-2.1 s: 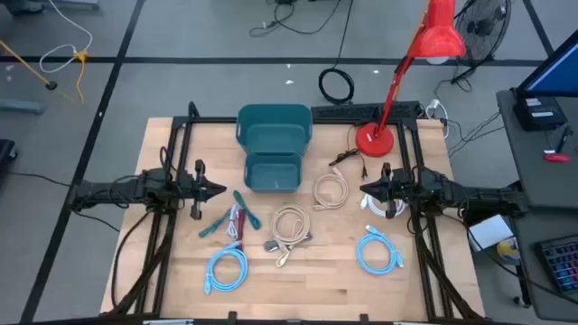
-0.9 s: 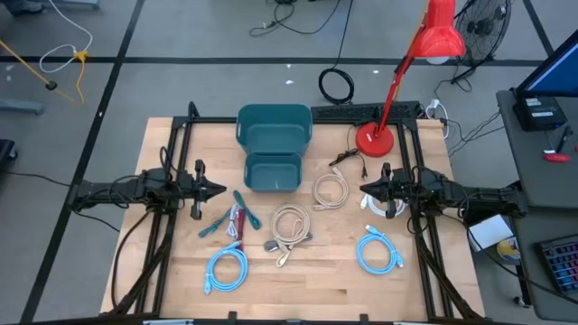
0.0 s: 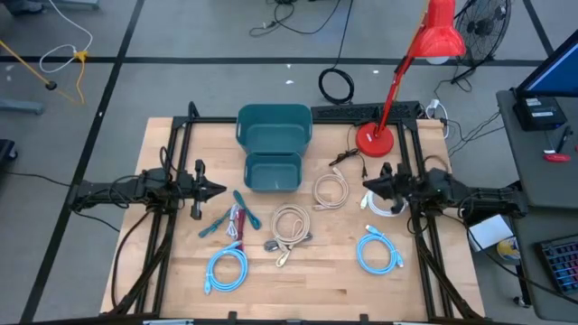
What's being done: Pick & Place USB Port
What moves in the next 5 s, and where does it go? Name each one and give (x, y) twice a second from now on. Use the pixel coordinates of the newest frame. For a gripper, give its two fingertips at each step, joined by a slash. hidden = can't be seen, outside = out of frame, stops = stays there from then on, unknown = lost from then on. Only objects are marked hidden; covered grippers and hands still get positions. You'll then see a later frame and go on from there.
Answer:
robot's left gripper: (227, 190)/(227, 191) (227, 190)/(227, 191) (218, 173)/(218, 175) (181, 147)/(180, 148) (233, 165)/(233, 166) (234, 156)/(234, 157) (234, 168)/(233, 169) (233, 173)/(233, 174) (233, 176)/(232, 178) stops
robot's right gripper: (362, 187)/(362, 187) (407, 145)/(407, 145) (407, 140)/(407, 140) (404, 136)/(404, 136) (386, 149)/(385, 148) (342, 177)/(346, 175) (344, 192)/(350, 190) (345, 190)/(354, 188) (338, 189)/(346, 186) (342, 180)/(351, 178) (341, 187)/(354, 184)

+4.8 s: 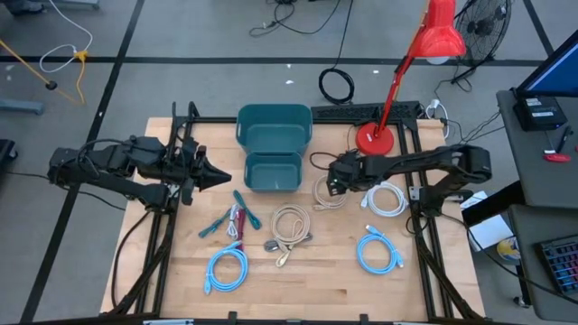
white coiled cable: (385, 200) (385, 200) (385, 200) (385, 200) (385, 200) (385, 200) (384, 201) (381, 201) (349, 183) (326, 154) (318, 130)
small beige coiled cable: (331, 190) (331, 190) (331, 190) (331, 190) (331, 190) (331, 190) (331, 190) (331, 190) (321, 187) (316, 186) (316, 186)
robot's left gripper: (232, 177)/(232, 179) (232, 179)/(232, 180) (232, 179)/(232, 180) (233, 182)/(233, 184) (244, 188)/(244, 190) (246, 189)/(246, 190) (246, 191)/(246, 192) (246, 191)/(246, 192) (246, 191)/(246, 192) (248, 184)/(248, 186) (262, 147)/(263, 148)
robot's right gripper: (341, 186)/(354, 183) (340, 189)/(353, 185) (336, 189)/(347, 184) (392, 184)/(402, 175) (393, 188)/(403, 178) (390, 192)/(401, 183) (388, 197)/(396, 191) (390, 198)/(391, 198) (359, 181)/(360, 181) (337, 157)/(337, 157) (338, 130)/(338, 130)

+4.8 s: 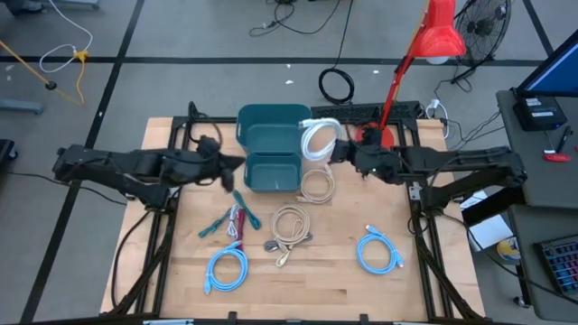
white coiled cable: (320, 138) (317, 121) (318, 112) (320, 117) (318, 121) (299, 126) (276, 132) (283, 156) (279, 171) (270, 166) (278, 156)
robot's left gripper: (246, 156)/(247, 157) (286, 136)/(287, 138) (293, 131)/(298, 135) (312, 133)/(325, 145) (307, 125)/(322, 137) (288, 117)/(291, 118) (260, 129)/(262, 129) (271, 148)/(272, 149) (271, 165)/(271, 166) (253, 153)/(254, 154) (267, 147)/(268, 148)
robot's right gripper: (336, 140)/(336, 140) (335, 119)/(335, 119) (338, 106)/(338, 106) (342, 110)/(342, 110) (339, 118)/(339, 118) (333, 128)/(335, 126) (331, 158)/(335, 150) (327, 156)/(334, 150) (308, 165)/(315, 161) (312, 158)/(321, 154) (303, 155)/(316, 150)

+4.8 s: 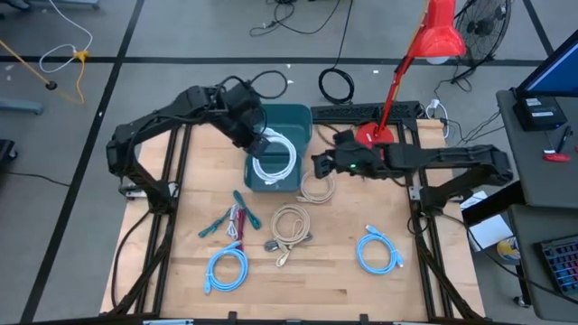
white coiled cable: (274, 157) (283, 153) (293, 149) (301, 148) (300, 145) (300, 146) (302, 147) (306, 147) (305, 139) (289, 125) (287, 127)
robot's left gripper: (262, 150)/(263, 151) (280, 145)/(281, 146) (289, 144)/(290, 145) (292, 144)/(293, 145) (289, 138)/(291, 138) (289, 141)/(291, 141) (285, 140)/(287, 141) (241, 137)/(246, 140) (245, 129)/(246, 129) (248, 156)/(249, 157) (227, 157)/(227, 158)
robot's right gripper: (311, 156)/(323, 152) (305, 153)/(321, 149) (308, 142)/(324, 140) (310, 148)/(326, 145) (314, 140)/(328, 137) (312, 139)/(324, 136) (315, 139)/(318, 139) (323, 139)/(327, 139) (317, 138)/(320, 137) (301, 121)/(303, 121) (290, 125)/(293, 125)

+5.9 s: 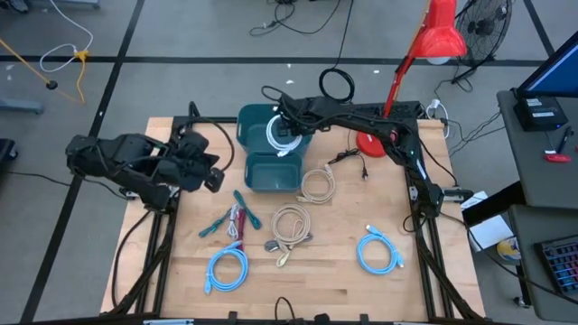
white coiled cable: (284, 133) (285, 130) (288, 141) (290, 139) (292, 139) stops
robot's left gripper: (219, 157)/(219, 158) (219, 159)/(219, 160) (219, 158)/(220, 159) (219, 157)/(220, 158) (220, 156)/(220, 156) (220, 158)/(220, 158) (220, 158)/(221, 159) (220, 156)/(221, 157) (235, 186)/(236, 187) (278, 232)/(279, 233) (245, 216)/(246, 217)
robot's right gripper: (298, 129)/(300, 129) (299, 125)/(302, 125) (300, 135)/(305, 135) (291, 130)/(293, 130) (288, 139)/(288, 139) (287, 145)/(287, 145) (286, 144)/(286, 144) (279, 126)/(279, 126) (312, 163)/(312, 163) (353, 188)/(353, 188) (352, 203)/(352, 203)

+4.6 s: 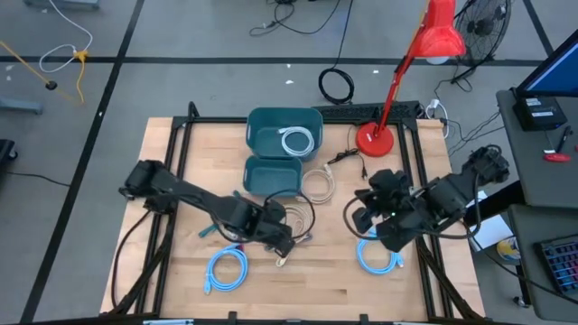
green bundled USB cable: (214, 225) (214, 225) (214, 225) (214, 225) (214, 225) (213, 225) (226, 206) (239, 190) (252, 185) (264, 180) (272, 177)
robot's left gripper: (278, 233)/(279, 233) (239, 214)/(241, 214) (219, 211)/(221, 211) (213, 214)/(223, 217) (209, 218)/(219, 222) (212, 221)/(219, 224) (215, 217)/(215, 217) (243, 169)/(243, 169) (267, 162)/(267, 162) (275, 175)/(275, 175) (277, 180)/(277, 180)
robot's right gripper: (355, 190)/(355, 190) (349, 207)/(349, 207) (345, 209)/(345, 209) (344, 207)/(344, 207) stops

